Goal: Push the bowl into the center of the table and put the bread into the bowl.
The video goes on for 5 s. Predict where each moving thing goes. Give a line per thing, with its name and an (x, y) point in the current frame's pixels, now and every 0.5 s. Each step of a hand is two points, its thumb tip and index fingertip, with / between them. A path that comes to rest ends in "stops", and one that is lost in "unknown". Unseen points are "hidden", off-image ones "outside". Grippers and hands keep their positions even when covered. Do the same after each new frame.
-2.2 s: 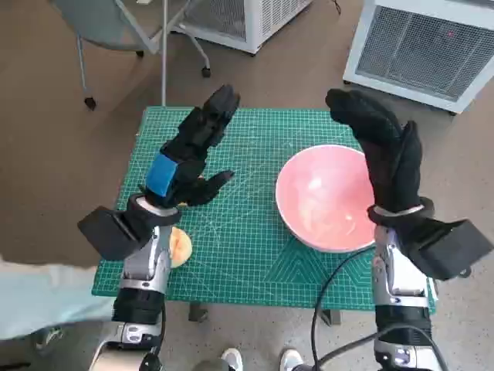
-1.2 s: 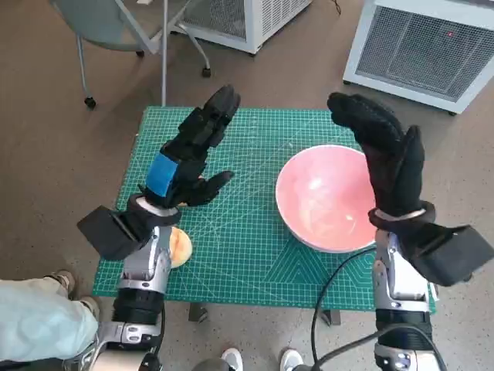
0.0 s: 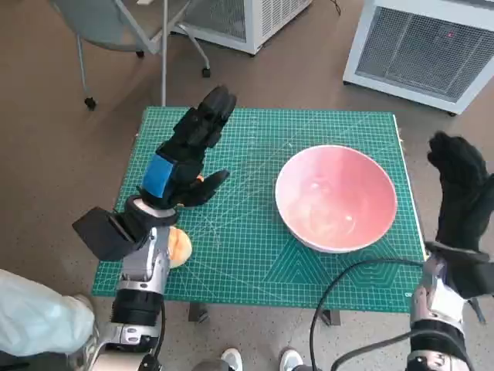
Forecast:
pink bowl: (336, 199) (336, 199) (325, 196) (314, 193) (301, 190) (279, 191) (266, 192) stops
left robot hand: (228, 172)/(233, 97) (228, 172)/(234, 97) (222, 174)/(226, 99) (216, 177)/(218, 102) (209, 181)/(210, 105) (204, 185)/(199, 109) (201, 186)/(194, 111) (203, 185)/(196, 110) (208, 180)/(204, 105) (213, 177)/(213, 100) (213, 178)/(218, 96)
right robot hand: (492, 173)/(436, 137) (480, 175)/(428, 151) (455, 165)/(409, 147) (430, 156)/(390, 142) (405, 146)/(370, 136) (380, 134)/(346, 128) (365, 126)/(331, 122) (369, 122)/(332, 117) (384, 118)/(329, 104) (401, 121)/(329, 97) (411, 130)/(331, 100)

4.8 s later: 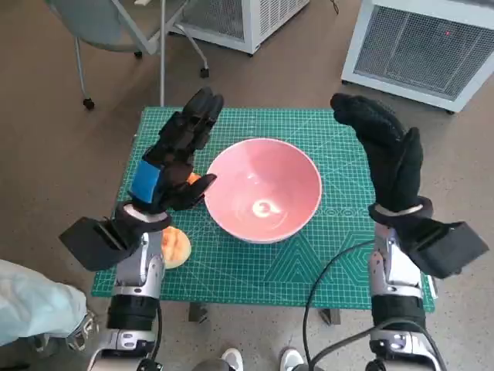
oblong bread roll: (178, 189) (178, 189) (178, 189) (178, 189) (178, 189) (178, 189) hidden (178, 179) (180, 153) (186, 124) (239, 158)
left robot hand: (215, 176)/(220, 97) (211, 180)/(215, 94) (198, 186)/(205, 109) (184, 191)/(194, 125) (178, 199)/(191, 143) (184, 209)/(200, 160) (184, 210)/(199, 165) (182, 199)/(199, 160) (181, 176)/(204, 135) (184, 147)/(214, 99) (229, 176)/(269, 136)
right robot hand: (414, 128)/(333, 99) (407, 132)/(327, 103) (404, 132)/(324, 102) (401, 131)/(320, 102) (400, 128)/(318, 99) (401, 129)/(318, 100) (404, 131)/(321, 101) (404, 131)/(321, 101) (405, 131)/(321, 101) (404, 134)/(320, 103) (408, 136)/(323, 104)

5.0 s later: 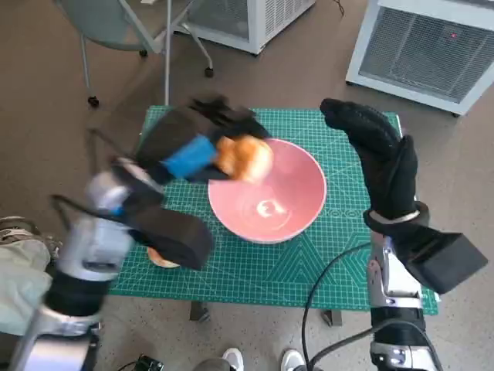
oblong bread roll: (239, 158) (272, 181) (266, 193) (260, 205) (264, 207) (273, 200) stops
round bread bun: (169, 247) (169, 247) (169, 247) (169, 247) (169, 247) (169, 247) (169, 247) (169, 247) (169, 247) (161, 228) (153, 187)
left robot hand: (229, 176)/(269, 136) (262, 197)/(301, 165) (251, 200)/(294, 154) (240, 203)/(286, 143) (211, 205)/(256, 128) (156, 221)/(192, 142) (148, 253)/(188, 182) (153, 258)/(191, 202) (159, 263)/(194, 222) (152, 247)/(185, 213) (148, 209)/(178, 170)
right robot hand: (408, 136)/(323, 104) (410, 142)/(326, 109) (410, 144)/(326, 110) (410, 145)/(326, 112) (407, 148)/(324, 114) (401, 148)/(320, 115) (397, 146)/(316, 117) (395, 144)/(314, 116) (394, 142)/(312, 115) stops

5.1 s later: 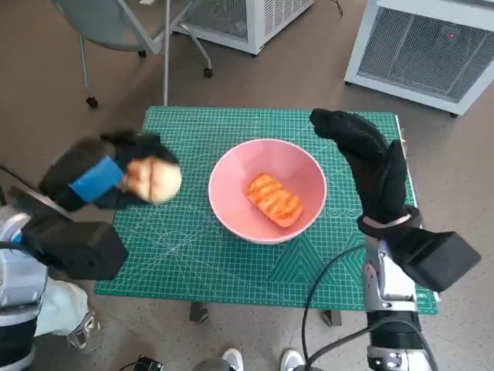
round bread bun: (151, 179) (205, 150) (263, 167) (268, 189) (272, 183) (263, 219) (243, 197) (244, 200) stops
left robot hand: (147, 202)/(177, 162) (198, 173)/(230, 129) (251, 187)/(289, 151) (253, 206)/(294, 178) (255, 206)/(305, 161) (255, 205)/(298, 129) (246, 203)/(279, 111) (252, 180)/(264, 83) (253, 165)/(253, 66) (247, 162)/(247, 66) (242, 159)/(242, 66)
right robot hand: (397, 140)/(313, 114) (398, 142)/(313, 115) (400, 146)/(316, 118) (408, 152)/(324, 121) (413, 151)/(326, 119) (415, 150)/(327, 117) (415, 146)/(327, 115) (423, 133)/(328, 100) (428, 121)/(329, 87) (426, 111)/(328, 78) (425, 104)/(327, 70)

